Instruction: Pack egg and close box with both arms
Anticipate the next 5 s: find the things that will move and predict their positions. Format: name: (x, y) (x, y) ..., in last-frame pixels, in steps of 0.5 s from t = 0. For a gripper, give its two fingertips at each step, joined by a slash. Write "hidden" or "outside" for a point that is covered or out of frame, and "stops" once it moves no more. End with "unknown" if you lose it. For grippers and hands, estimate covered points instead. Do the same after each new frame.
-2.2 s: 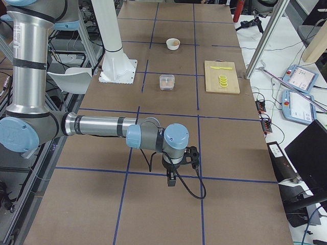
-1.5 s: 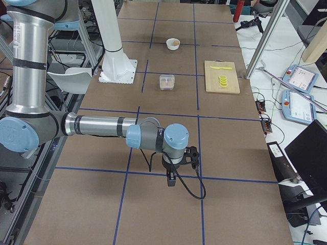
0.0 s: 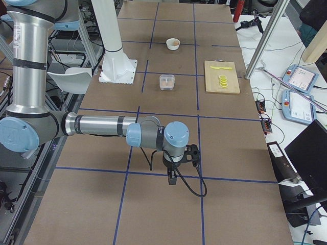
robot's left gripper: outside/(185, 0) (186, 12)/(179, 13) (184, 16)/(177, 17) (183, 22)/(175, 23) (179, 34)/(173, 35) (178, 41)/(171, 42) (177, 43)/(171, 45) stops

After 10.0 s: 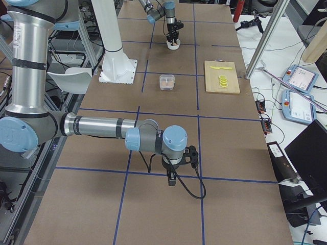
brown egg: (175, 43) (174, 43) (174, 42) (176, 43) (178, 43) (175, 48) (170, 55) (168, 60) (168, 63) (168, 67) (168, 69)
robot's left gripper: (175, 46)/(172, 48) (175, 45)/(172, 46) (175, 43)/(171, 44) (175, 43)/(172, 43) (178, 45)/(175, 45) (177, 49)/(173, 48) (170, 58)/(167, 58) (170, 63)/(166, 64) (169, 67)/(164, 68) (170, 68)/(165, 70) (171, 70)/(166, 72)

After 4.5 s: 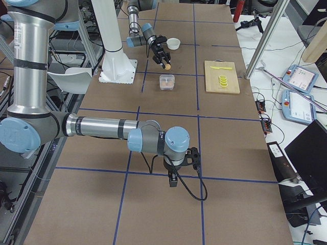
brown egg: (168, 67) (168, 70) (169, 72) (169, 73) (168, 74) (166, 75) (165, 76) stops
robot's left gripper: (170, 68)/(165, 70) (171, 70)/(166, 72) (171, 73)/(167, 75) (171, 74)/(166, 76) (170, 75)/(166, 77) (169, 76)/(164, 78) stops

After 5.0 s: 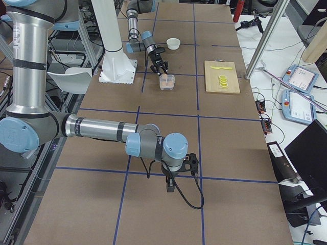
robot's left gripper: (166, 77)/(161, 79) (167, 77)/(161, 79) (167, 76)/(161, 79) (168, 75)/(161, 78) (173, 73)/(164, 76) (181, 60)/(171, 62) (195, 35)/(187, 38) (204, 15)/(197, 21) (196, 4)/(192, 9) outside/(178, 4) outside/(176, 3)
robot's right gripper: (168, 169)/(169, 188) (168, 169)/(169, 188) (168, 169)/(169, 188) (168, 169)/(169, 188) (168, 169)/(169, 188) (168, 169)/(169, 188) (170, 168)/(170, 187) (173, 167)/(172, 185) (180, 159)/(181, 177) (184, 149)/(187, 166) (191, 123)/(192, 138)

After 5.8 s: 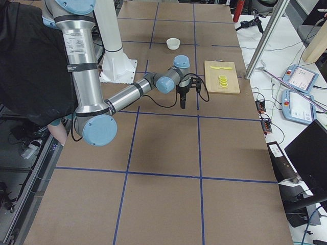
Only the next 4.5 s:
robot's right gripper: (184, 98)/(183, 109) (169, 88)/(168, 98) (170, 73)/(169, 82) (178, 77)/(178, 86) (186, 96)/(189, 106) (188, 126)/(189, 139) (180, 151)/(182, 167) (166, 166)/(167, 184) stops

